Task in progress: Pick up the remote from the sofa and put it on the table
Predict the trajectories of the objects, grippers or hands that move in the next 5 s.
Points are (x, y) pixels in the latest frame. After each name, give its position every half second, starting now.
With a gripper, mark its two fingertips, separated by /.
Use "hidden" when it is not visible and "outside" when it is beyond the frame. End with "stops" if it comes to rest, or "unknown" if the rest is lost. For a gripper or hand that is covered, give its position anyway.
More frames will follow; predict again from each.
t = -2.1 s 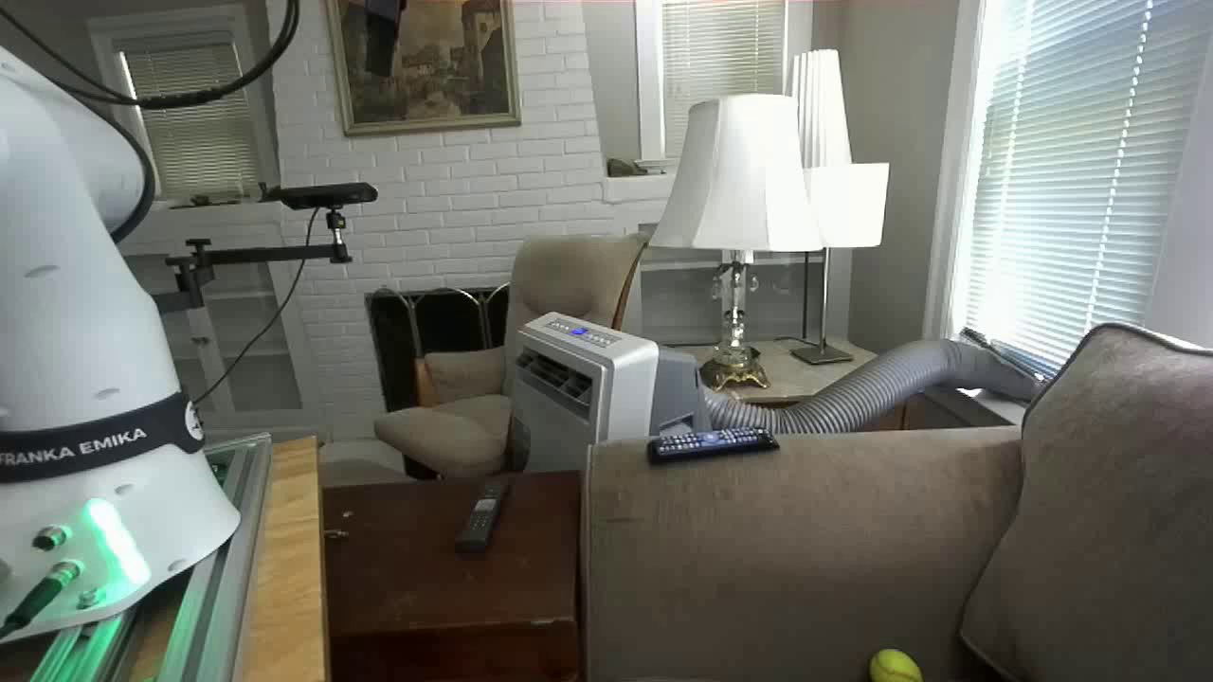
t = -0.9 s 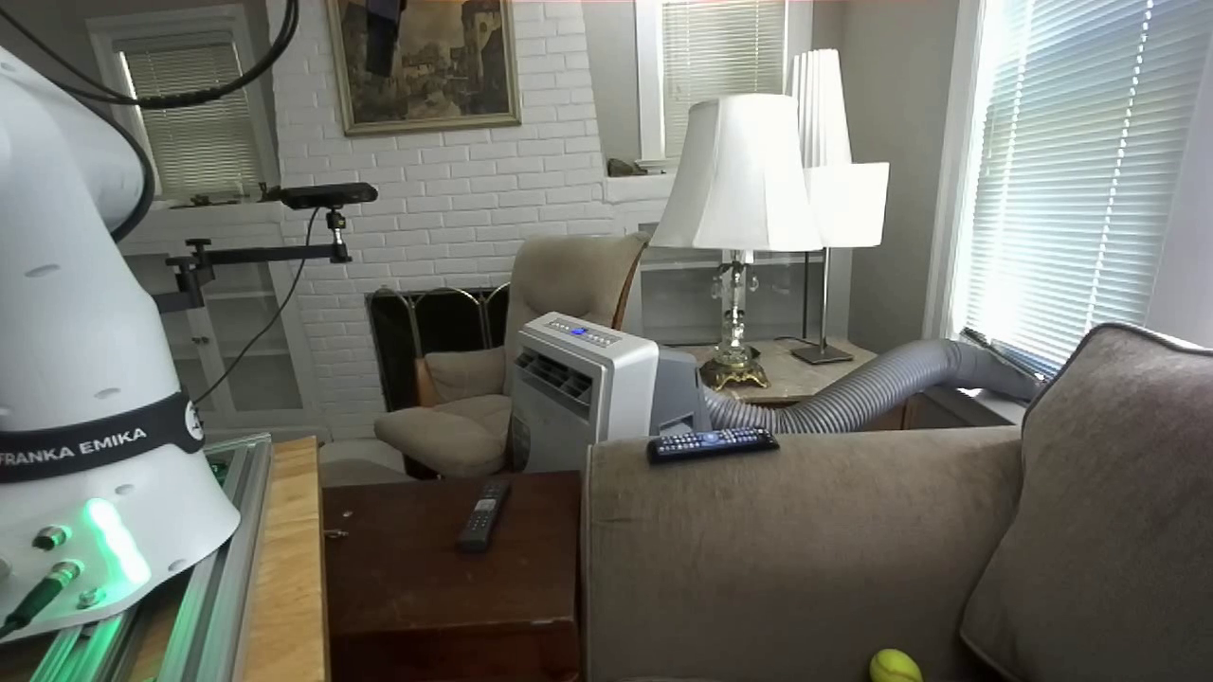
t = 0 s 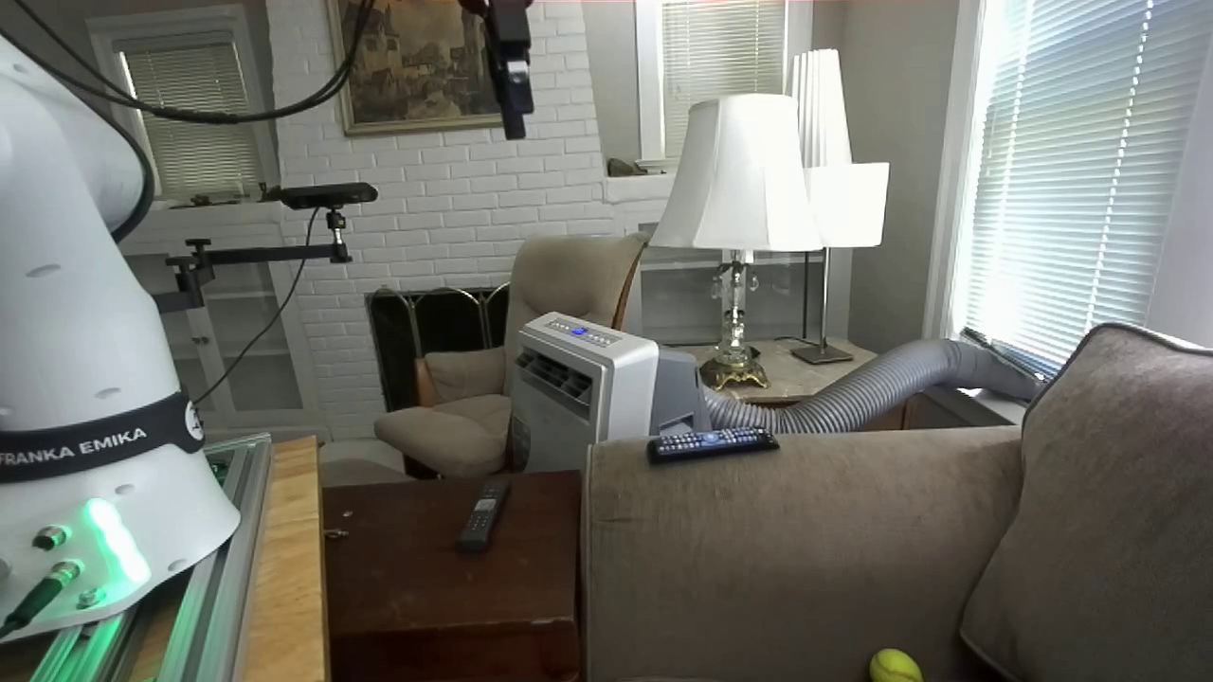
gripper: (526, 112)/(521, 137) (625, 215)/(609, 220) (673, 282)/(652, 275) (689, 306)/(668, 297) (702, 352)/(681, 338) (707, 403)/(684, 385) (701, 427)/(678, 409) (714, 443)/(692, 424) (718, 457)/(701, 438) (717, 460)/(706, 447) (729, 452)/(718, 440)

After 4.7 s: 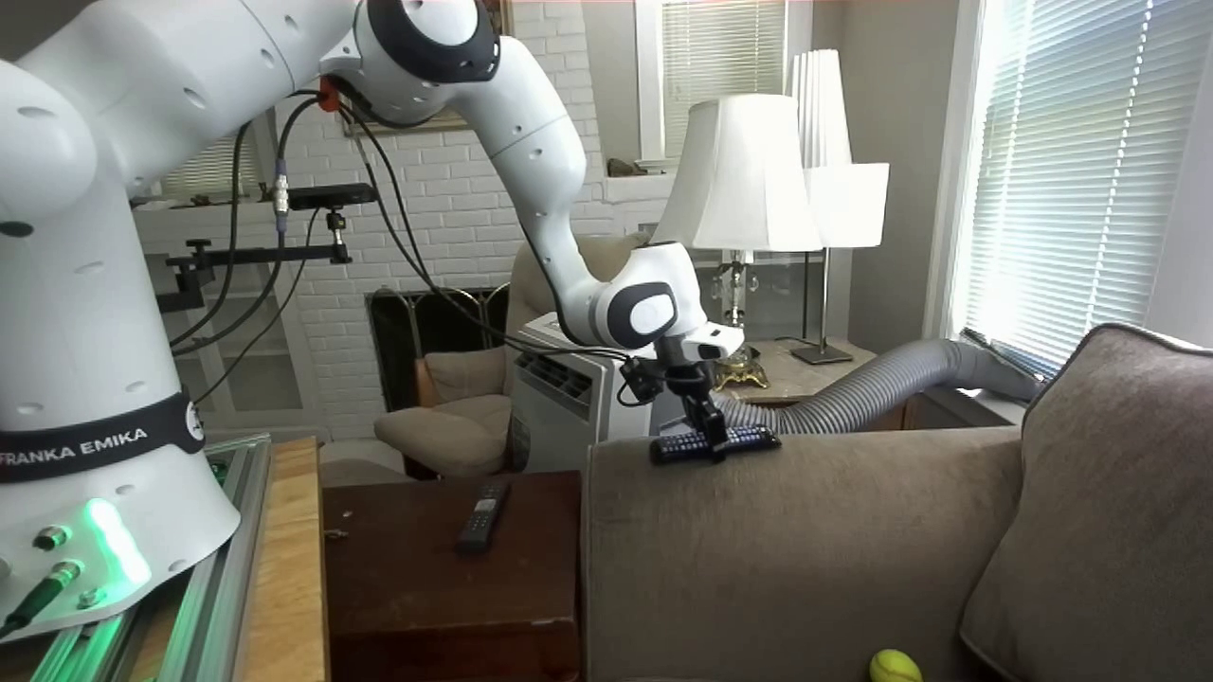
black remote with light buttons: (715, 443) (711, 416) (673, 353) (603, 308) (543, 297) (534, 323) (528, 362) (517, 403) (514, 437) (523, 463) (528, 481)
gripper: (719, 459)/(708, 447) (727, 438)/(715, 428) (693, 364)/(675, 360) (622, 309)/(596, 308) (569, 309)/(539, 308) (557, 332)/(526, 331) (551, 376)/(521, 379) (545, 403)/(518, 407) (529, 445)/(502, 448) (546, 479)/(520, 483) (550, 482)/(525, 485)

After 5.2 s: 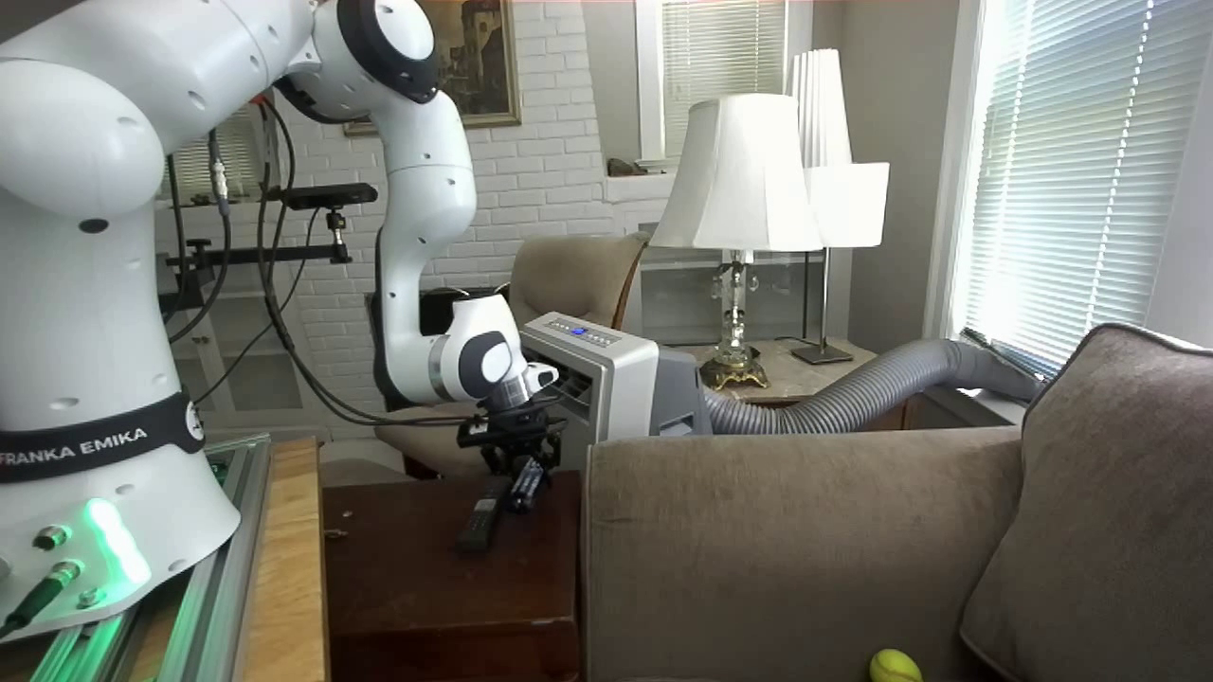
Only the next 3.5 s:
black remote with light buttons: (527, 483) (520, 497) (519, 508) (520, 513) stops
gripper: (548, 484)/(522, 488) (539, 496)/(513, 501) (538, 507)/(512, 512) (542, 509)/(517, 514) (545, 510)/(511, 517) (553, 499)/(508, 508) (551, 466)/(504, 473) (546, 415)/(497, 418)

